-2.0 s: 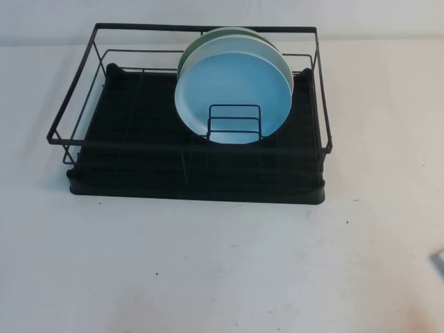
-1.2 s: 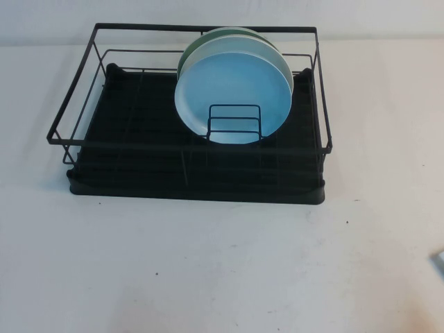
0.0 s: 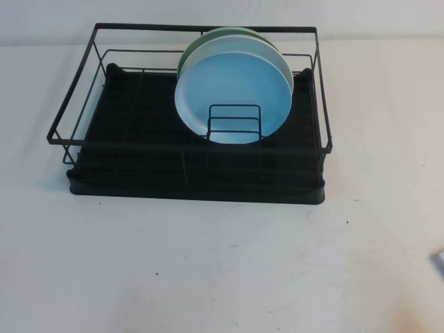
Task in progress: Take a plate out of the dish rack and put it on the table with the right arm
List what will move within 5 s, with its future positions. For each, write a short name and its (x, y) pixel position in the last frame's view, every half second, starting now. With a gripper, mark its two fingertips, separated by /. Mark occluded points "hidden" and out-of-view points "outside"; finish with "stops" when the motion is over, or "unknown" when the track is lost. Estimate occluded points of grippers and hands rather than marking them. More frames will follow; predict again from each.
light blue plate: (233, 98) (233, 98) (233, 98) (233, 98) (233, 98) (234, 96) (234, 94) (234, 94) (234, 94) (234, 88) (235, 62)
robot's right gripper: outside outside outside (347, 71)/(347, 71) (267, 50)/(281, 38) (240, 70)/(251, 55) (240, 65)/(250, 51) (238, 54)/(247, 39) (243, 63)/(252, 48) (251, 57)/(254, 52) (257, 4)/outside

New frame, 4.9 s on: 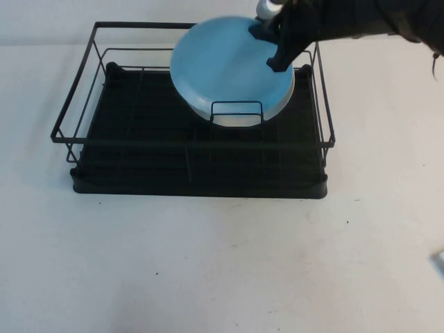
light blue plate: (231, 67) (250, 42) (262, 194) (254, 255) (244, 252) stops
robot's right gripper: (254, 30)/(256, 25) outside (336, 166)/(340, 167) (306, 248)/(310, 249) (291, 240)/(296, 242) (287, 219)/(308, 227) (330, 195)/(330, 194) (383, 240)/(383, 240) outside outside outside

